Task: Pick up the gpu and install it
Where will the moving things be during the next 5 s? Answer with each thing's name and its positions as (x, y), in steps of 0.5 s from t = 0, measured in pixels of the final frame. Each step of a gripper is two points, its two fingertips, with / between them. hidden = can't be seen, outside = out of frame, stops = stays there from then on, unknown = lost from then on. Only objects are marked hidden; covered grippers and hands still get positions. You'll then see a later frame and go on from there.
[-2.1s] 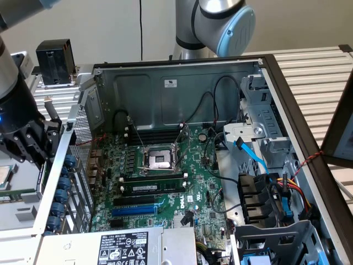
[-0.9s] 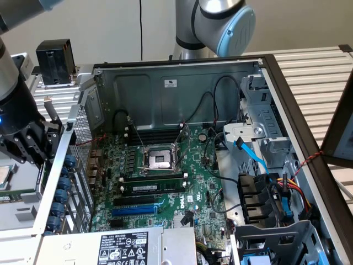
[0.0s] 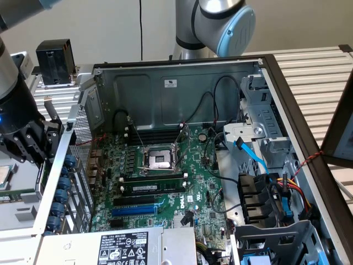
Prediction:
green graphics card with black fan: (52, 162) (52, 162) (52, 162) (52, 162) (52, 162) (51, 161) (49, 157) (46, 149) (42, 140) (38, 128) (34, 117)
black two-finger gripper: (44, 171)/(52, 169) (44, 171)/(52, 169) (44, 171)/(52, 169) (44, 171)/(52, 169) (44, 170)/(51, 169) (43, 169)/(50, 168) (41, 165)/(49, 164) (38, 158)/(46, 157) (34, 150)/(42, 148) (30, 139)/(38, 137) (25, 128)/(34, 127)

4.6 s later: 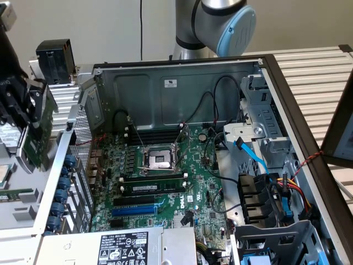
green graphics card with black fan: (37, 126) (33, 115) (29, 105) (27, 96) (26, 87) (26, 78) (27, 68) (29, 59) (31, 51) (37, 44) (43, 37)
black two-finger gripper: (29, 136)/(37, 135) (24, 126)/(33, 125) (21, 117)/(30, 116) (18, 108)/(27, 107) (17, 99)/(26, 98) (16, 88)/(26, 87) (17, 77)/(28, 76) (19, 67)/(30, 66) (22, 58)/(33, 57) (28, 50)/(39, 49) (34, 43)/(45, 41)

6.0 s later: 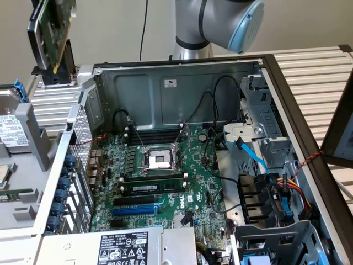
green graphics card with black fan: (54, 23) (69, 22) (84, 21) (99, 20) (115, 22) (126, 29) (134, 35) (140, 41) (141, 43) (142, 44) (142, 45)
black two-finger gripper: (46, 27)/(57, 26) (61, 25)/(72, 25) (76, 24)/(88, 24) (92, 24)/(104, 24) (108, 26)/(121, 26) (118, 34)/(133, 34) (126, 42)/(141, 42) (133, 49)/(148, 49) (133, 50)/(148, 50) (134, 51)/(149, 51) (135, 53)/(149, 53)

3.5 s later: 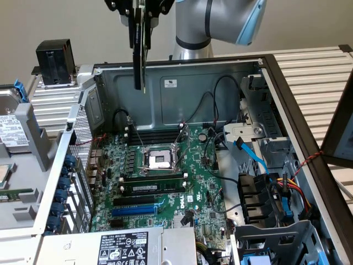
green graphics card with black fan: (140, 41) (141, 43) (142, 44) (142, 45) (143, 47) (144, 49) (145, 53) (145, 56) (146, 59) (147, 62) (147, 65)
black two-finger gripper: (133, 49)/(148, 49) (133, 50)/(148, 50) (134, 51)/(149, 51) (135, 53)/(149, 53) (135, 54)/(150, 54) (136, 57)/(151, 57) (137, 60)/(152, 60) (138, 64)/(152, 63) (139, 67)/(153, 66) (141, 71)/(154, 69) (141, 75)/(154, 73)

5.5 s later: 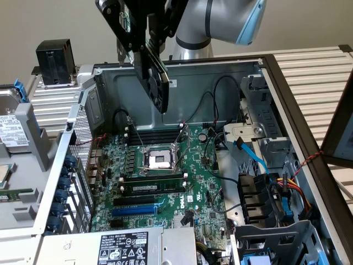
black two-finger gripper: (142, 78)/(154, 75) (143, 80)/(155, 76) (146, 82)/(157, 78) (149, 84)/(159, 79) (152, 84)/(161, 80) (154, 85)/(162, 80) (154, 85)/(162, 81) (155, 86)/(161, 81) stops

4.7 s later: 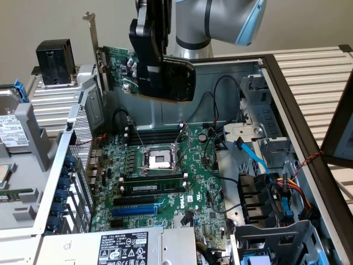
green graphics card with black fan: (147, 72) (148, 74) (149, 77) (149, 79) (150, 81) (150, 85) (150, 90) (150, 95) (150, 100) (149, 100) (146, 101)
black two-finger gripper: (156, 87)/(159, 82) (157, 88)/(160, 83) (158, 89)/(161, 84) (160, 90)/(161, 85) (161, 91)/(162, 86) (162, 95)/(162, 90) (162, 100)/(162, 95) (162, 104)/(162, 99) (162, 109)/(162, 104) (160, 109)/(160, 104) (157, 111)/(157, 106)

